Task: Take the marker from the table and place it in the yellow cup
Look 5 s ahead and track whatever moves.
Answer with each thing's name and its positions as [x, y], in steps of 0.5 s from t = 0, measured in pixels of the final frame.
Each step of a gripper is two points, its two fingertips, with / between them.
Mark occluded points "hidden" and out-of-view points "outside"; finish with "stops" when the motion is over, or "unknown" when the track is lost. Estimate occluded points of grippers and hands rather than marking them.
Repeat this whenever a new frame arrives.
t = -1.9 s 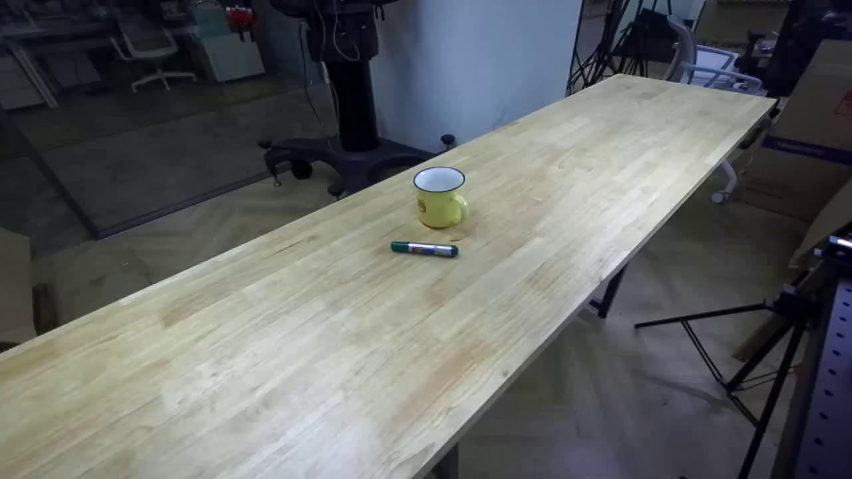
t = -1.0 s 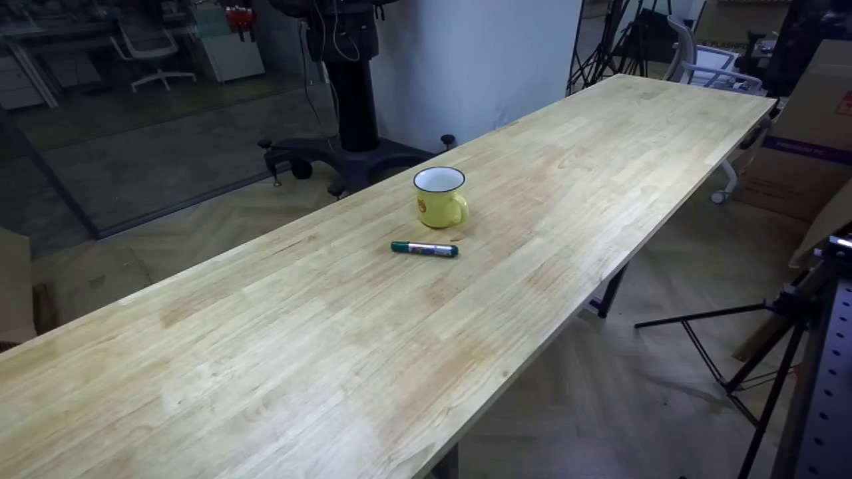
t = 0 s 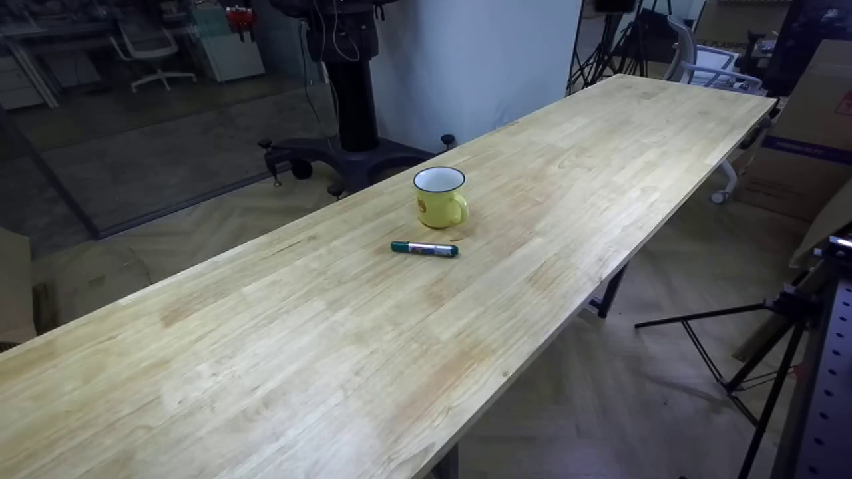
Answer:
black robot gripper: outside [455, 84]/[460, 59] [433, 106]/[434, 82] [423, 133]/[432, 109] [418, 168]/[430, 140] [417, 214]/[431, 177] [414, 235]/[424, 196] [412, 255]/[417, 214] [427, 259]/[428, 218] [439, 258]/[436, 220] [438, 263]/[435, 228]

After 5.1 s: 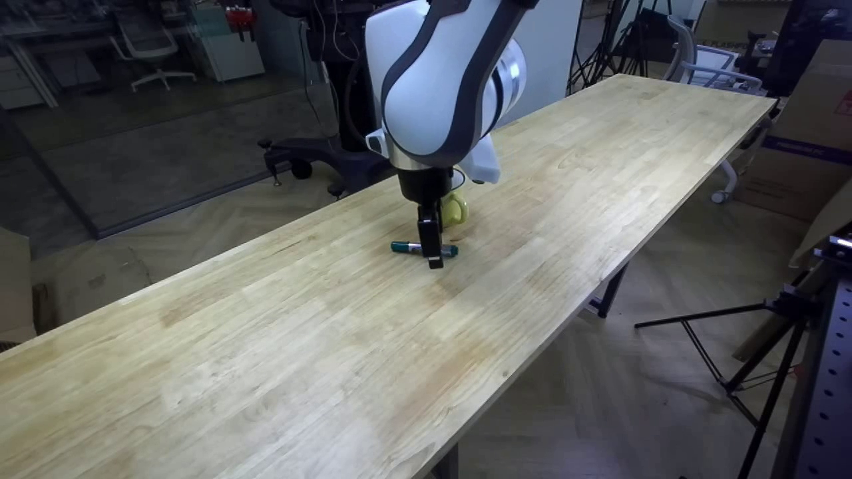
green marker: [425, 249] [424, 249] [422, 251] [417, 238] [429, 209] [441, 180] [441, 159] [429, 145] [417, 131] [414, 137] [418, 149]
black robot gripper: [435, 266]/[433, 232] [431, 267]/[427, 239] [426, 258]/[425, 249] [422, 244]/[421, 235] [434, 217]/[433, 207] [448, 188]/[446, 177] [446, 167]/[446, 156] [432, 152]/[432, 143] [418, 138]/[419, 129] [414, 142]/[416, 134] [416, 153]/[420, 145]

